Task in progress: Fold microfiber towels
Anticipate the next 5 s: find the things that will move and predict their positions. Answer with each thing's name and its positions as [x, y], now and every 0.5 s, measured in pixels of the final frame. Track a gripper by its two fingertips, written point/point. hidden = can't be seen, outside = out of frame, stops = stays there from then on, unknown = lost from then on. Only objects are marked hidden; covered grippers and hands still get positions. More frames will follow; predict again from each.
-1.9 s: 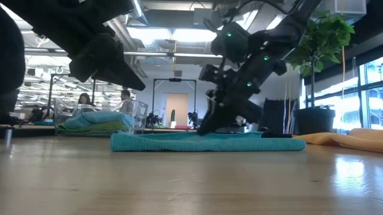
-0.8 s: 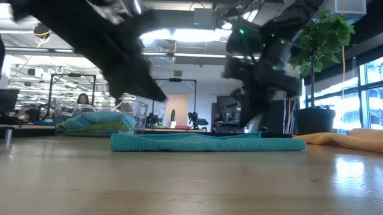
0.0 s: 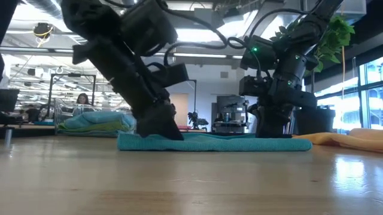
teal microfiber towel: [214, 143] [218, 143] [220, 143] [220, 143] [220, 143] [219, 143] [219, 143] [206, 146] [202, 146] [215, 137] [216, 130]
robot's left gripper: [181, 137]/[182, 140] [168, 106]/[170, 110] [166, 87]/[166, 89] [146, 58]/[146, 60] [131, 54]/[131, 56] [130, 55]/[130, 58] [130, 55]/[130, 58] [133, 59]/[134, 61] [130, 70]/[130, 72] [128, 71]/[128, 72] [133, 52]/[130, 48]
robot's right gripper: [266, 150]/[266, 150] [254, 125]/[254, 125] [224, 91]/[222, 91] [192, 105]/[187, 103] [149, 144]/[147, 135] [139, 139]/[140, 131] [135, 148]/[138, 141] [134, 156]/[134, 155] [188, 179]/[186, 178] [204, 92]/[202, 92] [213, 102]/[211, 102]

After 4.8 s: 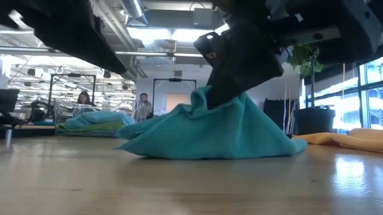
teal microfiber towel: [215, 130] [217, 130] [218, 130] [218, 130] [218, 130] [218, 130] [220, 130] [213, 123] [206, 117] [224, 108] [258, 97]
robot's left gripper: [125, 71]/[124, 71] [142, 87]/[138, 85] [153, 104]/[146, 101] [164, 115]/[160, 110] [182, 131]/[185, 130] [188, 124]/[193, 121] [190, 122]/[190, 122] [190, 113]/[190, 113] [172, 92]/[172, 92] [199, 53]/[199, 53] [235, 50]/[235, 50]
robot's right gripper: [209, 100]/[209, 100] [216, 100]/[215, 100] [219, 99]/[218, 99] [220, 100]/[218, 100] [218, 98]/[216, 98] [218, 99]/[216, 98] [219, 99]/[216, 98] [259, 96]/[248, 94] [287, 114]/[275, 110] [297, 163]/[290, 160] [324, 105]/[320, 104]

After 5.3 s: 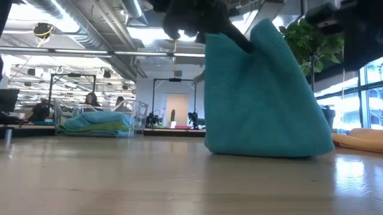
teal microfiber towel: [263, 102] [271, 115] [276, 128] [275, 139] [274, 145] [274, 145] [273, 145] [269, 144] [262, 143] stops
robot's left gripper: [251, 49]/[251, 49] [263, 82]/[263, 82] [263, 95]/[263, 95] [264, 96]/[265, 97] [251, 98]/[253, 102] [214, 91]/[213, 98] [197, 61]/[197, 65] [220, 55]/[220, 56] [245, 91]/[241, 102] [242, 128]/[236, 142] [240, 136]/[235, 151]
robot's right gripper: [358, 64]/[354, 64] [364, 51]/[359, 52] [364, 53]/[359, 54] [362, 49]/[357, 49] [349, 86]/[345, 85] [364, 120]/[347, 117] [326, 154]/[292, 139] [314, 159]/[290, 147] [296, 95]/[279, 91] [309, 90]/[292, 83] [308, 91]/[293, 85]

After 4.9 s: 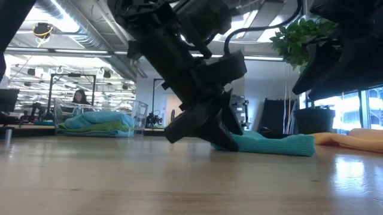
teal microfiber towel: [262, 143] [262, 143] [264, 142] [268, 142] [266, 142] [260, 141] [236, 135] [200, 125] [164, 115] [166, 99] [168, 84]
robot's left gripper: [240, 136]/[235, 151] [241, 135]/[237, 150] [250, 126]/[249, 138] [245, 135]/[245, 146] [248, 140]/[247, 151] [240, 151]/[240, 151] [212, 128]/[212, 128] [162, 115]/[162, 115] [164, 95]/[164, 95] [159, 64]/[159, 64] [165, 68]/[165, 68]
robot's right gripper: [313, 93]/[297, 88] [290, 90]/[281, 83] [290, 90]/[281, 83] [290, 90]/[281, 83] [291, 92]/[282, 84] [291, 92]/[282, 84] [291, 92]/[282, 84] [297, 95]/[286, 87] [304, 102]/[291, 93] [313, 107]/[300, 97] [314, 108]/[300, 97]

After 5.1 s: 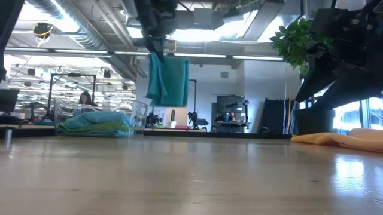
teal microfiber towel: [169, 81] [149, 89] [129, 97] [109, 105] [106, 106] [104, 110] [104, 110] [104, 111] [102, 112] stops
robot's left gripper: [162, 63]/[162, 63] [119, 75]/[119, 75] [97, 106]/[97, 106] [98, 100]/[98, 100] [91, 99]/[92, 99] [92, 96]/[96, 97] [122, 94]/[124, 95] [114, 111]/[116, 112] [105, 118]/[108, 120] [106, 116]/[108, 119] [116, 90]/[119, 92]
robot's right gripper: [314, 108]/[300, 97] [314, 108]/[300, 97] [314, 108]/[300, 98] [316, 109]/[301, 99] [314, 107]/[299, 97] [313, 106]/[299, 97] [309, 101]/[294, 93] [312, 102]/[296, 95] stops

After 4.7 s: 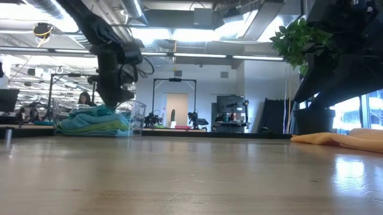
orange microfiber towel: [347, 140] [347, 140] [347, 140] [347, 140] [347, 140] [347, 140] [347, 140] [347, 140] [347, 140] [335, 123] [321, 101]
robot's left gripper: [110, 109]/[113, 111] [128, 70]/[131, 71] [160, 37]/[162, 35] [163, 22]/[165, 18] [163, 21]/[165, 18] [164, 24]/[165, 20] [164, 23]/[166, 20] [168, 14]/[169, 10] [167, 11]/[168, 7] [166, 7]/[167, 2] [166, 5]/outside
robot's right gripper: [315, 104]/[299, 97] [314, 103]/[298, 97] [286, 120]/[276, 112] [269, 144]/[262, 132] [264, 152]/[258, 140] [243, 132]/[239, 120] [244, 135]/[241, 126] [328, 117]/[317, 112] outside outside [357, 124]/[349, 128]

